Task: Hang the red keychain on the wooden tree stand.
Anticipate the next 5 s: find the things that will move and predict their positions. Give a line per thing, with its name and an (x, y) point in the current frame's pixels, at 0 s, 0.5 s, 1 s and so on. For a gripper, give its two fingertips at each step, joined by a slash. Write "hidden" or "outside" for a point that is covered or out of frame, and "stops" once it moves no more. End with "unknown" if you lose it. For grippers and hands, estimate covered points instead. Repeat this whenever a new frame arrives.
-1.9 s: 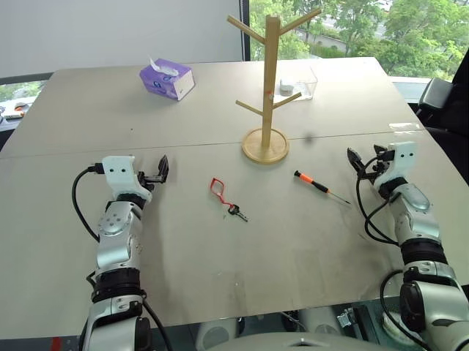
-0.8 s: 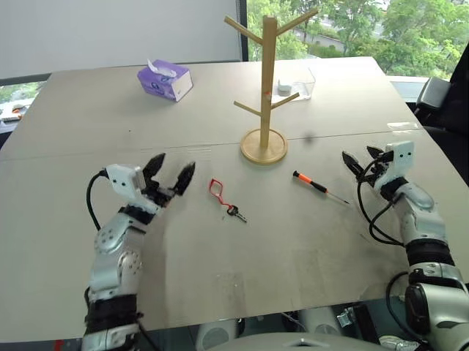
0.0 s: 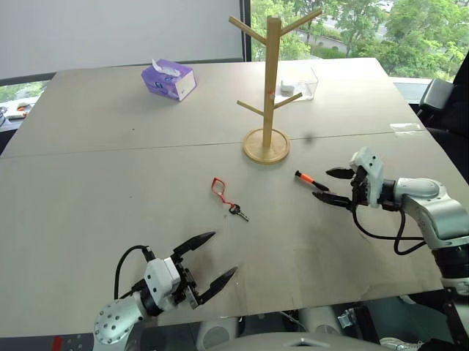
orange and black screwdriver: (320, 186) (319, 186) (340, 158) (418, 146) (426, 155) (430, 167) (428, 163) (428, 163) (429, 165) stops
left gripper: (215, 233)/(237, 267) (216, 233)/(238, 267) (214, 227)/(237, 260) (215, 222)/(237, 255) (216, 223)/(238, 256) (212, 203)/(238, 228) (192, 173)/(227, 173) (202, 187)/(237, 189) (198, 198)/(231, 200) (198, 196)/(231, 198) (199, 195)/(231, 196)
right gripper: (312, 192)/(325, 172) (311, 192)/(320, 179) (336, 161)/(342, 155) (409, 147)/(417, 144) (417, 155)/(425, 153) (390, 143)/(411, 139) (344, 209)/(350, 181) (347, 211)/(353, 181) (344, 206)/(349, 177) (341, 206)/(347, 177) (339, 206)/(344, 177)

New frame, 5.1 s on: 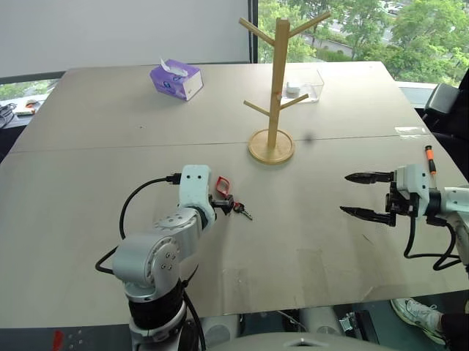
red keychain with key: (232, 198) (229, 202) (229, 201) (221, 164) (237, 133) (264, 111) (275, 110) (278, 109) (281, 109) hidden (275, 116)
left gripper: (199, 195)/(231, 196) (212, 195)/(221, 195) (216, 190)/(220, 191) (216, 147)/(220, 149) (236, 120)/(240, 123) (261, 99)/(265, 101) (271, 98)/(275, 101) (275, 95)/(279, 98) (278, 92)/(282, 95) (264, 98)/(267, 101) (273, 105)/(277, 108)
right gripper: (339, 207)/(344, 178) (339, 206)/(344, 176) (338, 205)/(344, 175) (335, 168)/(347, 140) (339, 143)/(355, 115) (342, 133)/(360, 106) (343, 132)/(361, 105) (342, 133)/(361, 105) (341, 134)/(360, 107) (339, 135)/(357, 109) (339, 136)/(357, 110)

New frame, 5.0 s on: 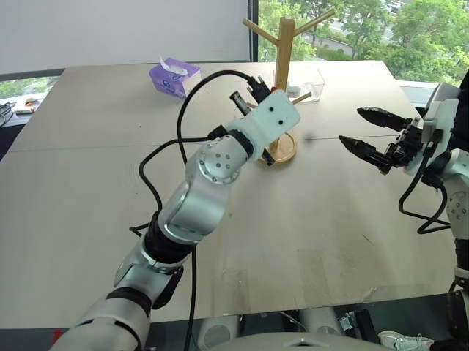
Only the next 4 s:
left gripper: (273, 105)/(277, 108) (281, 99)/(285, 102) (282, 99)/(286, 102) (283, 99)/(287, 102) (284, 99)/(287, 102) (272, 90)/(304, 124) (227, 113)/(262, 134) (171, 144)/(207, 150) (146, 163)/(182, 163)
right gripper: (339, 136)/(357, 110) (339, 136)/(357, 110) (339, 137)/(357, 110) (339, 137)/(356, 111) (339, 137)/(356, 111) (337, 139)/(355, 112) (338, 140)/(358, 120) (339, 141)/(362, 131) (342, 143)/(368, 137)

